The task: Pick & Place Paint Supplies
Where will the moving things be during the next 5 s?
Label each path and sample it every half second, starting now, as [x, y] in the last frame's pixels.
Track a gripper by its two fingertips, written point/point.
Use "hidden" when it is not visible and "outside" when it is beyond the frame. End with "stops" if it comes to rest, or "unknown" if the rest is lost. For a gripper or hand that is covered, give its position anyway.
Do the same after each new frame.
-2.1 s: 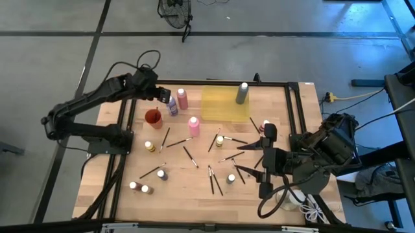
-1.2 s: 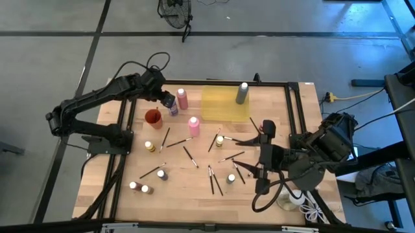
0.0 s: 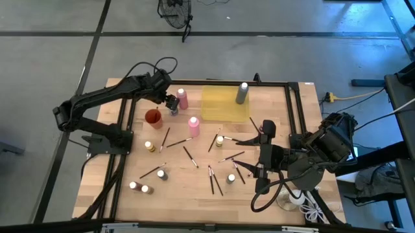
purple paint bottle: [172, 106] [172, 106] [172, 106] [172, 106] [172, 106] [171, 104] [169, 102] [163, 95] [163, 81] [183, 75] [200, 78]
robot's left gripper: [166, 97]/[174, 101] [166, 95]/[173, 100] [167, 97]/[175, 101] [168, 97]/[174, 101] [169, 98]/[173, 100] [168, 98]/[172, 101] [164, 99]/[168, 101] [156, 86]/[161, 89] [160, 71]/[165, 75] [179, 62]/[183, 66] [198, 65]/[201, 69]
robot's right gripper: [233, 160]/[236, 144] [233, 160]/[236, 144] [234, 161]/[236, 144] [234, 161]/[236, 144] [234, 161]/[236, 144] [234, 161]/[236, 144] [234, 162]/[236, 145] [233, 165]/[235, 148] [233, 164]/[234, 147] [232, 162]/[235, 145] [233, 148]/[237, 132]

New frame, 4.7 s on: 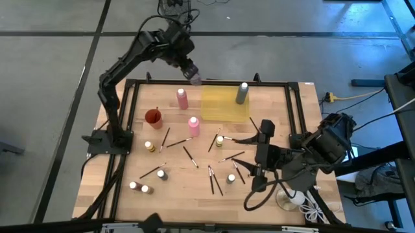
purple paint bottle: [193, 74] [206, 80] [211, 89] stops
robot's left gripper: [191, 63]/[194, 67] [203, 69]/[206, 73] [210, 78]/[212, 82] [213, 83]/[216, 87] [212, 82]/[215, 86] [212, 80]/[214, 83] [213, 81]/[215, 85] stops
robot's right gripper: [233, 157]/[236, 141] [233, 146]/[236, 130] [234, 145]/[236, 129] [236, 144]/[239, 129] stops

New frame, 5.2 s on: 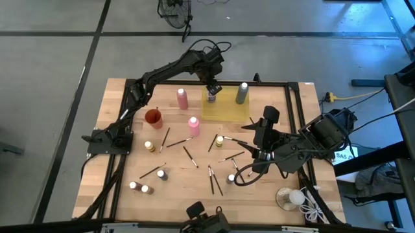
robot's left gripper: [211, 83]/[214, 87] [210, 83]/[215, 90] [207, 76]/[212, 83] [194, 72]/[200, 80] [180, 75]/[186, 84] [175, 88]/[182, 98] [175, 111]/[182, 121] [174, 132]/[179, 142] [172, 139]/[175, 150] stops
robot's right gripper: [238, 143]/[242, 128] [238, 143]/[242, 128] [238, 143]/[242, 128] [236, 143]/[240, 129] [245, 158]/[247, 144] [267, 197]/[258, 184] [266, 195]/[257, 183] [261, 182]/[253, 173] [258, 182]/[251, 173] [256, 181]/[249, 173] [255, 180]/[248, 172]

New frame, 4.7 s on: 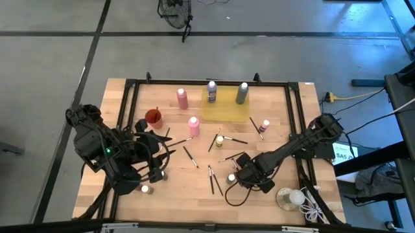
robot's left gripper: [172, 139]/[175, 150] [172, 139]/[175, 149] [172, 140]/[176, 150] [173, 140]/[176, 150] [173, 140]/[176, 150] [173, 140]/[176, 150] [173, 137]/[176, 147] [173, 136]/[176, 147] [175, 140]/[177, 151] [186, 150]/[185, 163] [197, 147]/[196, 163]
robot's right gripper: [255, 180]/[248, 172] [254, 180]/[248, 173] [253, 179]/[248, 173] [252, 179]/[249, 174] [252, 177]/[250, 175] [251, 177]/[251, 176] [249, 172]/[249, 172] [249, 165]/[249, 165] [229, 152]/[229, 152] [216, 156]/[216, 156] [213, 163]/[213, 163]

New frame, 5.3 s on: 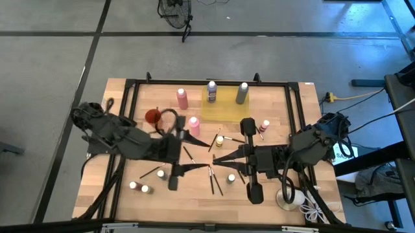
black-handled paintbrush: [213, 161] [213, 159] [213, 157] [213, 156] [212, 154] [195, 118] [163, 97] [148, 102] [147, 105] [147, 107] [146, 109]
robot's left gripper: [211, 147]/[210, 164] [219, 146]/[218, 162] [219, 146]/[219, 157] [219, 154]/[219, 155] [219, 152]/[218, 154] [195, 116]/[195, 118] [163, 94]/[163, 95] [150, 101]/[151, 102] [150, 109]/[151, 110] [148, 106]/[149, 107] [147, 104]/[148, 104]
robot's right gripper: [213, 162]/[213, 162] [212, 161]/[212, 161] [211, 158]/[211, 158] [212, 159]/[212, 158] [213, 164]/[213, 155] [218, 177]/[217, 166] [220, 178]/[219, 168] [219, 171]/[218, 161] [209, 143]/[209, 134] [207, 135]/[206, 127] [207, 132]/[206, 124]

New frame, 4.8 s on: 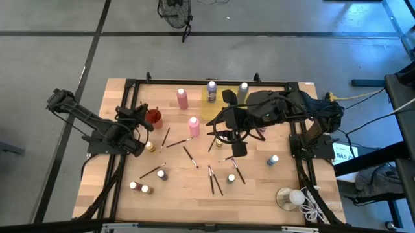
black-handled paintbrush: [146, 109] [147, 110] [149, 110] [149, 111] [150, 111] [150, 111] [150, 112] [150, 112] [153, 114] stops
robot's left gripper: [147, 104]/[148, 104] [149, 106]/[150, 106] [150, 107]/[151, 107] [150, 108]/[151, 108] [149, 106]/[150, 107] [149, 108]/[150, 108] [149, 108]/[150, 108] [148, 107]/[151, 108] [147, 106]/[152, 108] [150, 104]/[155, 107] [157, 111]/[160, 116]
robot's right gripper: [207, 134]/[206, 125] [208, 133]/[206, 125] [208, 133]/[207, 125] [208, 134]/[207, 126] [208, 134]/[207, 125] [208, 134]/[207, 125] [209, 134]/[207, 126] [209, 134]/[208, 126] [209, 134]/[208, 126] [210, 137]/[209, 129] [213, 146]/[211, 138]

